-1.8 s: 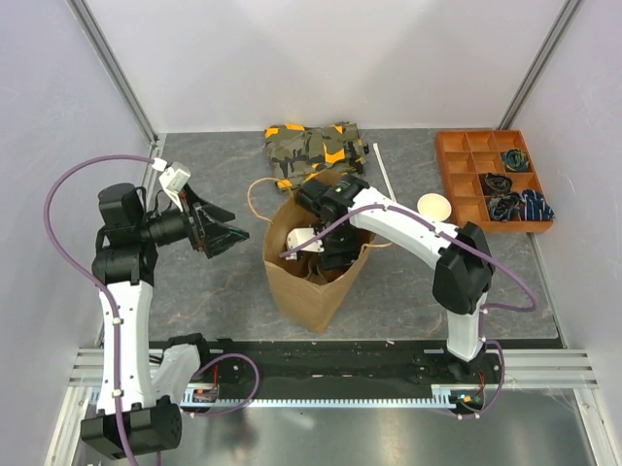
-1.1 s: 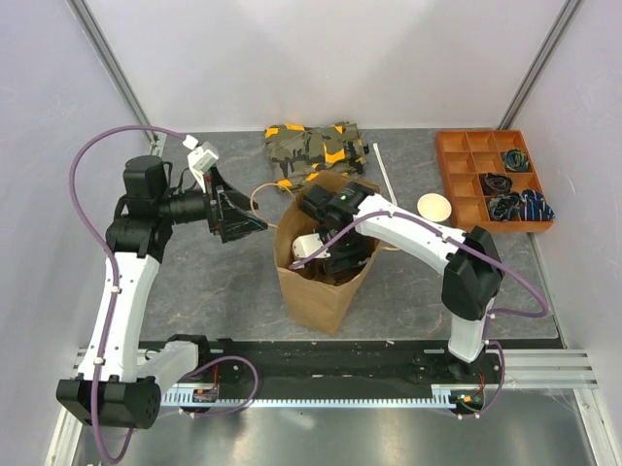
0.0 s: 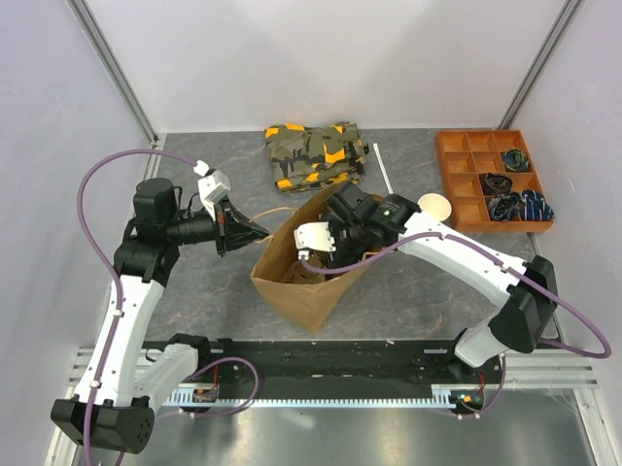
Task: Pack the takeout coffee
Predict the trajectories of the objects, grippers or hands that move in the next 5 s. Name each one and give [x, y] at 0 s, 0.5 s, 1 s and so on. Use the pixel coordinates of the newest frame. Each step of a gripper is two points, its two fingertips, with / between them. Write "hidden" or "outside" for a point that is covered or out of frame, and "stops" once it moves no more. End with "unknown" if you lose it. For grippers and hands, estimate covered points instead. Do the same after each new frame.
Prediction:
brown paper bag: [313, 255] [310, 248] [309, 246] [310, 248] [308, 246] [308, 244] stops
cardboard cup carrier: [311, 269] [307, 259] [310, 257] [315, 259] stops
robot's left gripper: [268, 233]/[268, 233] [274, 233]/[274, 233] [275, 229]/[275, 229] [275, 223]/[275, 223] [275, 223]/[275, 223] [276, 222]/[276, 222] [277, 220]/[277, 220] [277, 220]/[277, 220] [276, 217]/[277, 218] [269, 199]/[279, 214] [266, 185]/[279, 203]
robot's right gripper: [350, 256]/[344, 229] [349, 245]/[347, 218] [346, 244]/[344, 217] [347, 249]/[343, 225] [347, 250]/[342, 222] [341, 245]/[337, 213] [332, 230]/[332, 195] [324, 210]/[330, 173] [311, 189]/[326, 152] [304, 149]/[328, 114] [344, 116]/[376, 92]

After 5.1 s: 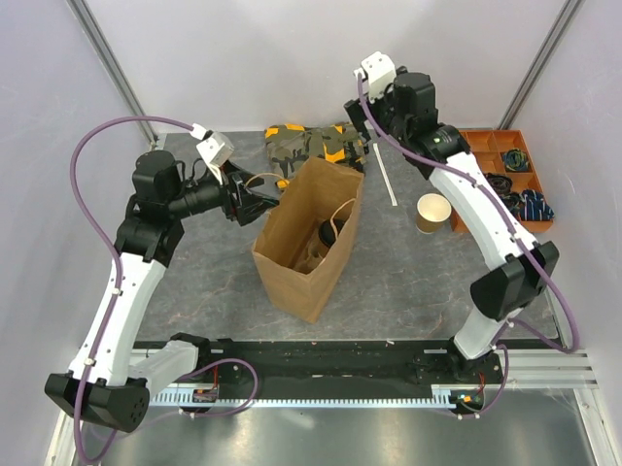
white wrapped straw: [385, 174] [385, 174] [385, 174] [386, 167] [396, 127] [375, 102] [319, 114] [280, 138] [277, 132] [272, 126] [280, 156]
robot's left gripper: [265, 180]/[278, 199] [233, 136]/[256, 153] [219, 136]/[244, 151] [217, 144]/[243, 158] [221, 144]/[246, 157] [228, 133]/[252, 143] [237, 109]/[253, 125] [237, 100]/[249, 116] [242, 97]/[252, 113] [253, 101]/[255, 104] [259, 115]/[259, 115]
robot's right gripper: [359, 119]/[391, 98] [391, 161]/[407, 155] [385, 179]/[397, 175] [386, 184]/[392, 182] [389, 176]/[389, 176] [406, 63]/[406, 63] [333, 148]/[333, 148] [306, 161]/[306, 161] [302, 154]/[302, 154] [298, 156]/[298, 156] [287, 169]/[311, 128]

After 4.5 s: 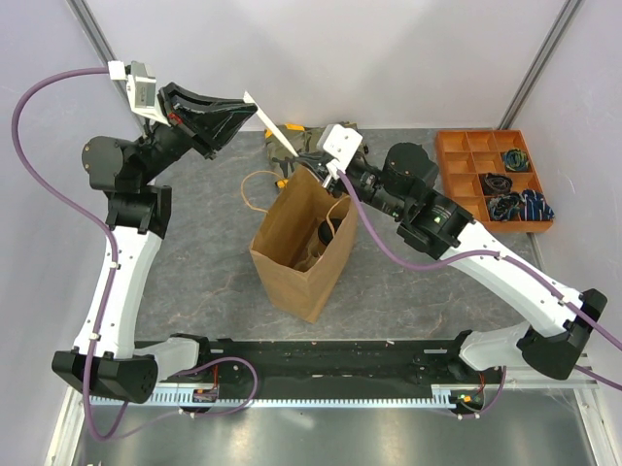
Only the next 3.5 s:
white wrapped straw: [272, 126] [281, 157] [291, 199] [295, 224] [301, 237] [309, 248] stops
robot's left gripper: [254, 102]/[255, 103] [260, 117]/[260, 117] [289, 168]/[289, 168] [305, 198]/[305, 198] [307, 204]/[310, 207] [304, 163]/[319, 176] [213, 71]/[243, 79] [195, 132]/[220, 126]
robot's right gripper: [298, 156]/[298, 156] [288, 167]/[312, 126] [315, 138]/[350, 102] [338, 141]/[373, 112] [344, 143]/[379, 114] [347, 140]/[383, 114] [368, 104]/[407, 89] [424, 127]/[458, 127]

